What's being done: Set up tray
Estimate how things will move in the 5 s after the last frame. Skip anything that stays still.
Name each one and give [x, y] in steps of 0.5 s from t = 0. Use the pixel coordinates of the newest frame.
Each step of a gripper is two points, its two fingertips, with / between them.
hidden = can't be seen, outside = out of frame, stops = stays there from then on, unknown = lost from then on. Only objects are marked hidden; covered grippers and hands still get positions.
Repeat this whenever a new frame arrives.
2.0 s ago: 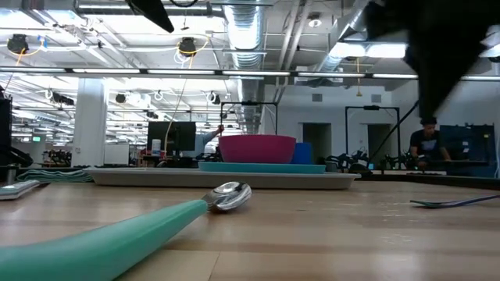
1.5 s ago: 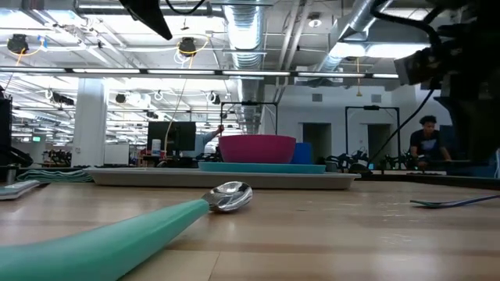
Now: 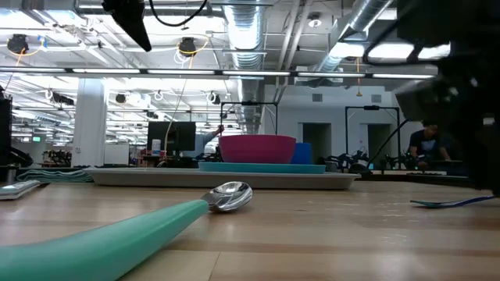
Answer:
iridescent metal fork: [473, 201] [472, 201] [467, 184] [439, 196] [434, 197] stops
robot's left gripper: [150, 51]/[150, 51] [138, 87]/[138, 87] [156, 96]/[156, 96] [115, 121]/[115, 121] [101, 123]/[101, 123] [76, 137]/[72, 140] [72, 133]/[61, 134] [100, 116]/[96, 116] [83, 146]/[87, 147] [79, 154]/[84, 158] [77, 178]/[78, 184]
robot's right gripper: outside/[485, 189] outside/[490, 202] [483, 193]/[482, 193] [468, 197]/[467, 197] [472, 201]/[460, 195] [456, 167]/[440, 161] [359, 118]/[358, 113] [358, 117]/[357, 113] [351, 119]/[351, 114] stops

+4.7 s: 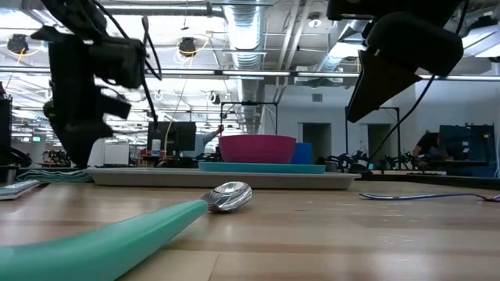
folded teal cloth: [58, 176] [58, 176] [59, 175] [75, 172] [104, 169] [133, 165] [149, 165] [152, 168] stops
robot's left gripper: [78, 164]/[81, 169] [80, 176]/[81, 183] [94, 174]/[95, 174] [97, 149]/[97, 149] [145, 108]/[145, 108] [161, 137]/[161, 137] [152, 169]/[152, 171] [166, 151]/[165, 155] [177, 145]/[179, 149] [187, 171]/[187, 171] [174, 178]/[174, 178]

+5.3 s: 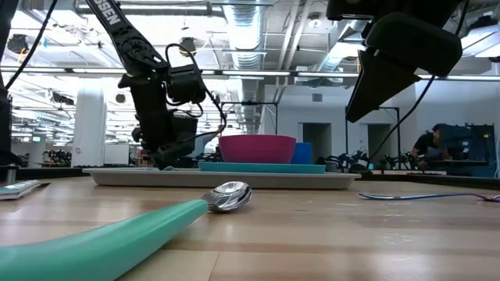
green-handled spoon: [109, 238] [109, 238] [109, 238] [109, 238] [109, 238] [109, 238] [108, 239] [97, 226] [94, 174] [157, 127] [158, 136]
robot's left gripper: [169, 178]/[169, 178] [167, 152]/[167, 152] [161, 96]/[160, 95] [191, 95]/[180, 76] [223, 161]/[214, 144] [237, 180]/[232, 168] [240, 195]/[235, 182] [222, 190]/[221, 188] [183, 113]/[183, 113] [156, 74]/[156, 74] [163, 100]/[163, 100]
robot's right gripper: [351, 119]/[351, 114] [351, 119]/[351, 114] [345, 119]/[345, 114] [334, 118]/[336, 114] stops

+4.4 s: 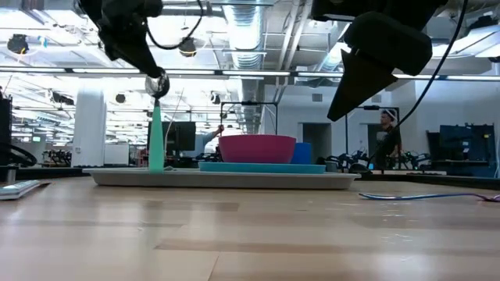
green-handled spoon: [157, 125] [158, 134] [156, 150] [149, 159] [145, 165] [145, 168] stops
robot's left gripper: [159, 76]/[159, 76] [159, 93]/[159, 93] [173, 135]/[173, 135] [175, 166]/[175, 166] [181, 152]/[181, 153] [175, 153]/[177, 154] [164, 155]/[166, 155] [155, 146]/[155, 146] [158, 166]/[158, 166] [150, 180]/[150, 180] [158, 180]/[158, 180]

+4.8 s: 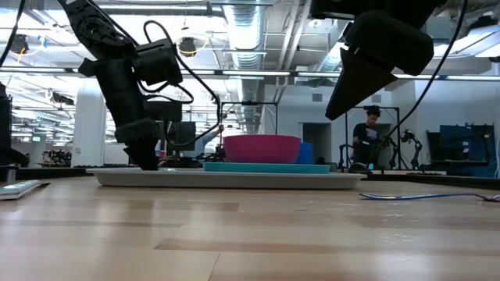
robot's left gripper: [158, 180]/[158, 180] [165, 178]/[165, 178] [193, 144]/[193, 144] [248, 84]/[247, 83] [284, 124]/[283, 117] [175, 98]/[168, 91] [92, 50]/[87, 45] [76, 58]/[70, 55] [66, 77]/[57, 74] [69, 79]/[60, 76] [72, 74]/[63, 70]
robot's right gripper: [331, 117]/[331, 113] [331, 117]/[331, 113] [333, 118]/[333, 113] [402, 122]/[404, 115] [439, 101]/[444, 95] [426, 116]/[433, 108] [409, 145]/[414, 137] [493, 111]/[483, 109] [476, 110]/[488, 118] outside outside

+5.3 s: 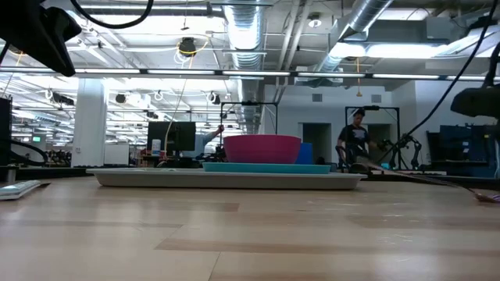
iridescent metal fork: [434, 181] [425, 201] [412, 198] [426, 173] [402, 138] [262, 62] [221, 95] [180, 127] [169, 149] hidden hidden
robot's left gripper: [72, 73]/[62, 69] [72, 73]/[63, 69] [72, 73]/[62, 69] [72, 73]/[62, 69] [71, 73]/[62, 69] [69, 63]/[59, 58] [68, 56]/[59, 52] stops
robot's right gripper: [498, 199]/outside [454, 184]/[471, 192] [413, 187]/[424, 193] [391, 191]/[396, 194] [344, 144]/[344, 144] [235, 61]/[236, 61] [178, 105]/[178, 105] [174, 130]/[174, 130] [183, 137]/[183, 137] [180, 139]/[185, 142] [175, 104]/[181, 108]

